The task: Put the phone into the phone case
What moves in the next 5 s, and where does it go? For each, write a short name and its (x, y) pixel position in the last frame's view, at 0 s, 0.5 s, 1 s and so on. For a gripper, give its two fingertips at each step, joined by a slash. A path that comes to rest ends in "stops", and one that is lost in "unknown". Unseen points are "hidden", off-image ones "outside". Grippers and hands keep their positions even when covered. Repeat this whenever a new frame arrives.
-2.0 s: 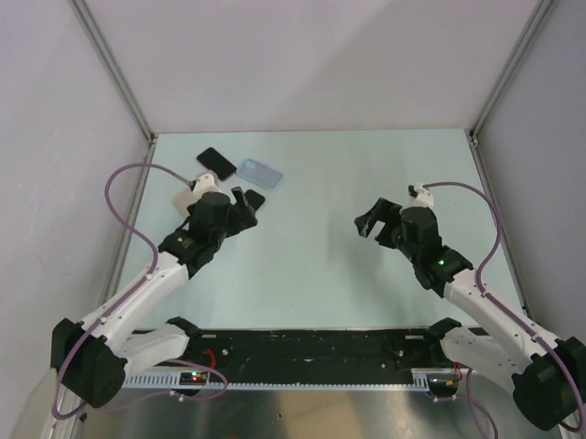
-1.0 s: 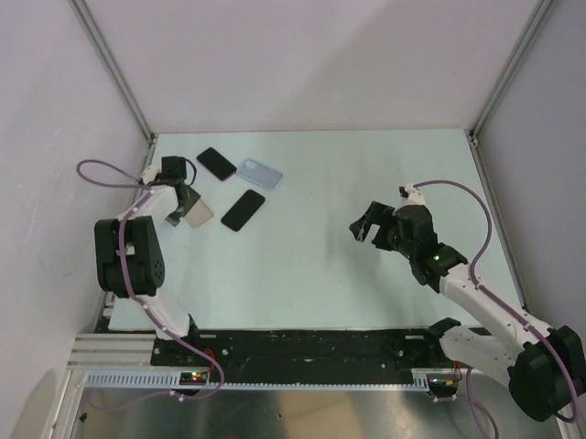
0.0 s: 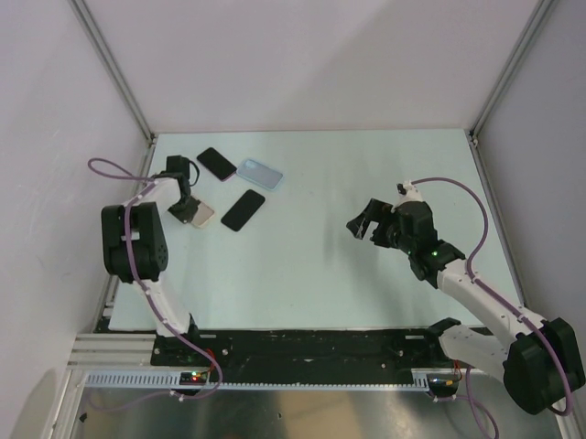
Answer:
beige phone case: (193, 209) (243, 212) (311, 246) (324, 252) stops
black phone: (243, 210) (243, 210) (243, 210) (243, 210) (243, 210) (243, 210) (243, 210) (243, 210) (251, 220) (262, 236) (279, 244)
robot's left gripper: (189, 220)/(189, 220) (234, 222)/(234, 222) (304, 255)/(304, 255) (277, 235)/(306, 234) (231, 192)/(259, 198) (234, 199)/(259, 205) (235, 203)/(260, 210) (235, 206)/(259, 211) (241, 212)/(262, 214) (250, 237)/(270, 228) (272, 243)/(290, 230)
robot's right gripper: (349, 224)/(373, 231) (349, 224)/(374, 230) (354, 223)/(379, 231) (355, 224)/(380, 231) (354, 224)/(379, 230) (352, 224)/(377, 230) (350, 225)/(374, 230) (349, 226)/(373, 231) (348, 226)/(372, 231) (316, 246)/(340, 245) (280, 254)/(300, 251)

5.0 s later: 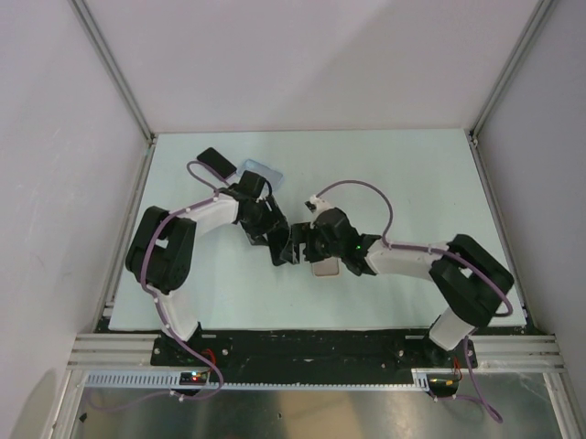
beige phone case: (324, 252) (324, 252) (324, 252) (324, 252) (324, 252) (324, 252) (324, 252) (320, 253) (294, 262) (286, 270) (286, 270)
black phone: (278, 244) (282, 245) (281, 248) (280, 244) (330, 209) (389, 217) (389, 219) (383, 220) (361, 227) (344, 234) (346, 235)
robot's left gripper: (271, 243)/(289, 230) (275, 244)/(293, 232) (273, 247)/(291, 234) (268, 241)/(291, 227) (259, 202)/(282, 194) (295, 226)/(312, 226) (303, 235)/(315, 235) (310, 236)/(310, 236) (272, 250)/(272, 250) (259, 265)/(267, 258) (252, 232)/(277, 229)
robot's right gripper: (282, 255)/(303, 251) (278, 258)/(297, 255) (278, 257)/(289, 255) (280, 251)/(281, 251) (325, 222)/(326, 222) (387, 228)/(388, 229) (386, 231)/(387, 232) (383, 232)/(384, 232) (360, 237)/(361, 237) (344, 244)/(345, 244) (345, 245)/(346, 245)

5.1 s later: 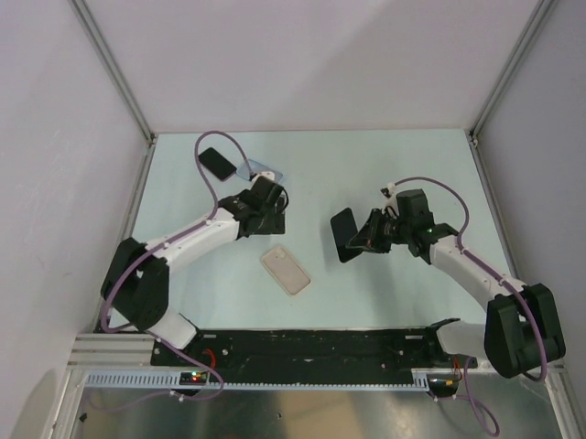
beige phone case: (286, 270) (286, 270) (286, 270) (286, 270) (287, 269) (301, 266) (317, 262) (319, 265) stops
black phone: (346, 235) (349, 235) (345, 239) (342, 241) (341, 241) (340, 243) (338, 248) (331, 259) (325, 268) (324, 274) (323, 275)
robot's left gripper: (255, 227)/(278, 227) (249, 228)/(270, 230) (253, 233)/(271, 235) (261, 247)/(276, 250) (266, 252)/(272, 253) (279, 253)/(279, 253) (295, 253)/(295, 253) (297, 252)/(297, 252) (302, 254)/(302, 254) stops
robot's right gripper: (348, 245)/(349, 245) (352, 245)/(352, 245) (347, 249)/(348, 249) (344, 251)/(345, 251) (343, 251)/(344, 252) (343, 253)/(344, 253) (342, 259)/(343, 259) (335, 267)/(336, 267) (331, 278)/(332, 278) (331, 285)/(332, 285) (328, 281)/(328, 282)

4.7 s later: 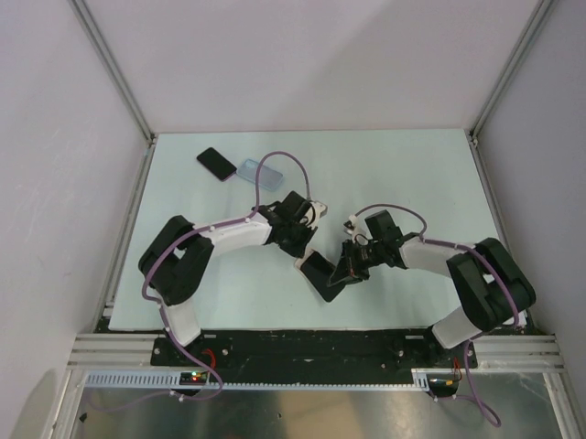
black phone: (323, 276) (323, 274) (322, 272) (321, 270) (319, 268) (317, 267) (316, 266) stops
robot's left gripper: (303, 255)/(303, 255) (301, 254)/(301, 254) (301, 253)/(301, 253) (297, 254)/(297, 254) (284, 258)/(288, 258) (286, 250)/(291, 250) (292, 254)/(295, 254) (294, 255)/(295, 255) (295, 256)/(295, 256) (295, 255)/(295, 255) (291, 258)/(294, 258)
robot's right gripper: (329, 284)/(329, 284) (327, 281)/(328, 281) (331, 273)/(340, 278) (344, 260)/(360, 266) (345, 278)/(359, 286) (341, 269)/(351, 276) (338, 267)/(347, 273) (335, 268)/(341, 272) (334, 264)/(340, 268) (326, 267)/(331, 271) (323, 266)/(327, 269)

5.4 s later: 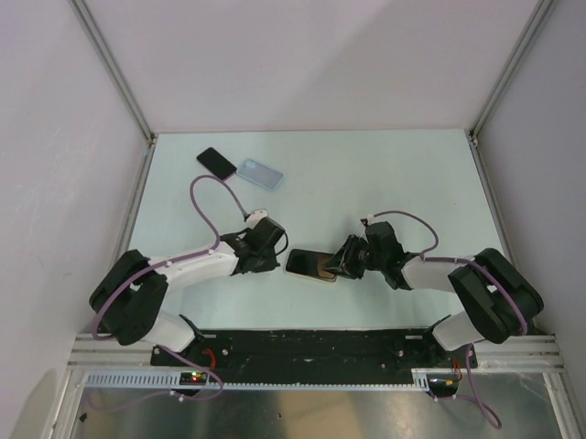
robot's left gripper: (271, 264)/(271, 264) (279, 264)/(279, 264) (285, 260)/(285, 260) (285, 259)/(285, 259) (288, 258)/(288, 258) (292, 259)/(292, 259) stops
robot's right gripper: (323, 266)/(327, 269) (329, 261)/(331, 263) (330, 263)/(332, 264) (323, 262)/(325, 263) (328, 264)/(337, 270) (340, 259)/(353, 264) (346, 268)/(352, 270) (346, 266)/(348, 266) (347, 262)/(348, 263) (345, 264)/(354, 265) (342, 268)/(349, 268)

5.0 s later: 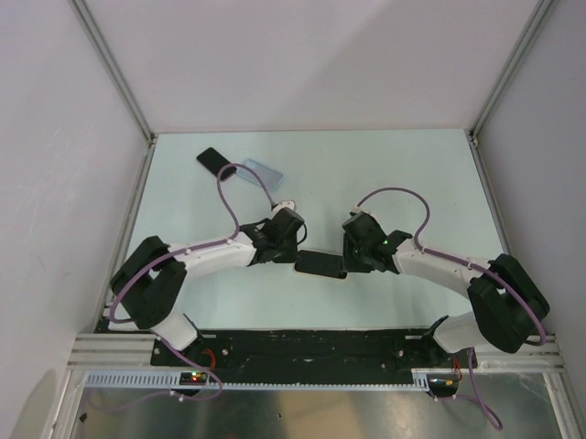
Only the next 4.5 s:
beige phone case: (321, 264) (321, 264) (321, 264) (321, 265) (321, 265) (322, 265) (322, 265) (317, 274) (314, 279) (313, 280)
black phone: (321, 264) (321, 264) (321, 264) (321, 265) (321, 265) (322, 265) (322, 265) (317, 274) (314, 279) (313, 280)
robot's left gripper: (294, 257)/(295, 257) (298, 259)/(298, 259) (299, 255)/(299, 255) (299, 254)/(299, 254) (300, 252)/(300, 252) (293, 256)/(298, 256) (293, 280)/(307, 276) (289, 271)/(306, 265) (288, 258)/(304, 253) (292, 260)/(299, 258)
robot's right gripper: (342, 268)/(349, 268) (344, 272)/(347, 272) (345, 273)/(346, 273) (345, 274)/(346, 274) (343, 270)/(347, 271) (342, 232)/(347, 232) (338, 247)/(339, 247) (334, 270)/(334, 270) (335, 281)/(336, 281) (341, 275)/(343, 275)

